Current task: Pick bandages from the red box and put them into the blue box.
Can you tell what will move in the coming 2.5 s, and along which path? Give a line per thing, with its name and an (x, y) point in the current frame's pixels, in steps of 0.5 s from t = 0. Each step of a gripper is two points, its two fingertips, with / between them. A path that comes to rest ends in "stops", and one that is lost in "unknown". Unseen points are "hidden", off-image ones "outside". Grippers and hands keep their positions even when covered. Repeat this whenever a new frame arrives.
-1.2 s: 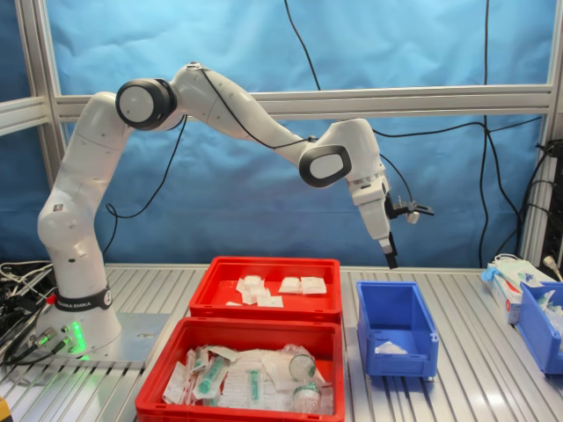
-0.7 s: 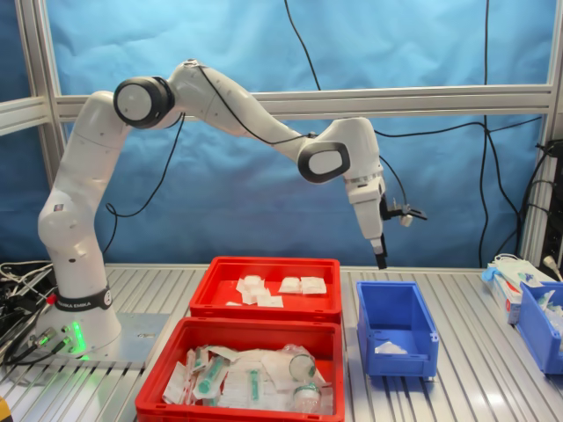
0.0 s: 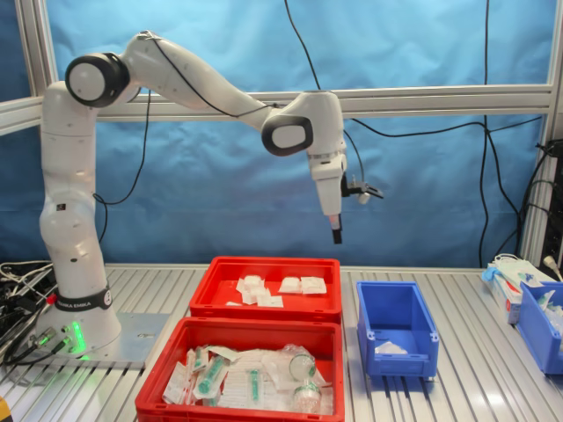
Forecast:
gripper: (336, 236)/(337, 225) (315, 224)/(315, 213) (309, 225)/(307, 214) (308, 225)/(307, 214) (308, 234)/(310, 222) (307, 235)/(309, 223)

